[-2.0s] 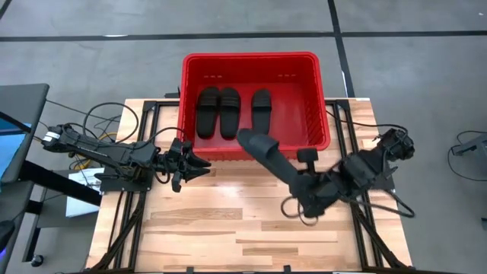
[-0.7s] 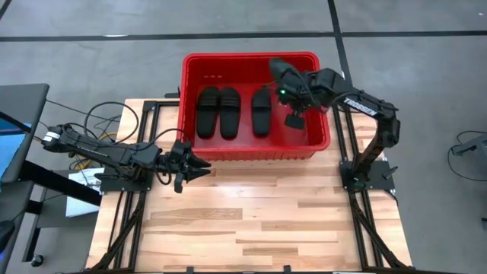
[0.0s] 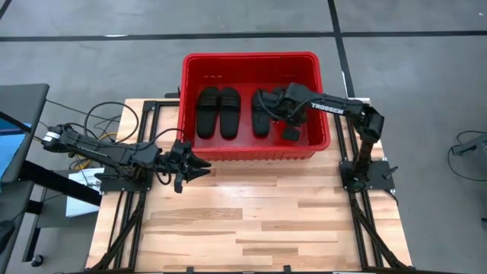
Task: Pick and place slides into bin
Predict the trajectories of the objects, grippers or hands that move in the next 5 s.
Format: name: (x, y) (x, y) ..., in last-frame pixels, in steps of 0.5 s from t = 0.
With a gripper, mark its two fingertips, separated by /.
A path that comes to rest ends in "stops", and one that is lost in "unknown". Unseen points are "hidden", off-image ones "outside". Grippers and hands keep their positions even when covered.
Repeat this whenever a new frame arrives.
robot's left gripper: (211, 165)/(211, 171) (211, 165)/(211, 171) (211, 165)/(211, 171) (211, 166)/(211, 171) (211, 166)/(210, 172) (207, 161)/(205, 167) (179, 139)/(175, 146) (168, 130)/(165, 136) (169, 131)/(166, 137) (173, 134)/(171, 142) (176, 152)/(172, 160)
robot's right gripper: (295, 121)/(295, 121) (293, 122)/(293, 122) (291, 122)/(291, 122) (287, 122)/(288, 119) (292, 124)/(292, 120) (290, 114)/(291, 109) (286, 86)/(290, 82) (331, 100)/(332, 94) (349, 114)/(349, 108) (334, 139)/(334, 133) (324, 147)/(324, 142)

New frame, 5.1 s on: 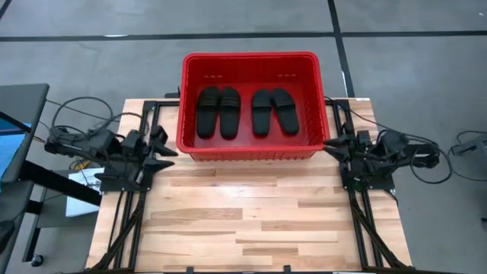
robot's left gripper: (178, 155)/(175, 162) (178, 164)/(176, 172) (178, 184)/(174, 191) (179, 189)/(175, 196) (178, 187)/(175, 193) (179, 184)/(175, 191) (179, 185)/(176, 192) (181, 182)/(178, 189) (184, 173)/(183, 180) (186, 171)/(186, 177) (187, 175)/(186, 182)
robot's right gripper: (322, 148)/(322, 143) (321, 157)/(320, 152) (321, 161)/(319, 156) (320, 163)/(318, 158) (316, 169)/(314, 164) (320, 178)/(317, 173) (323, 188)/(319, 183) (310, 180)/(308, 175) (308, 172)/(307, 167) stops

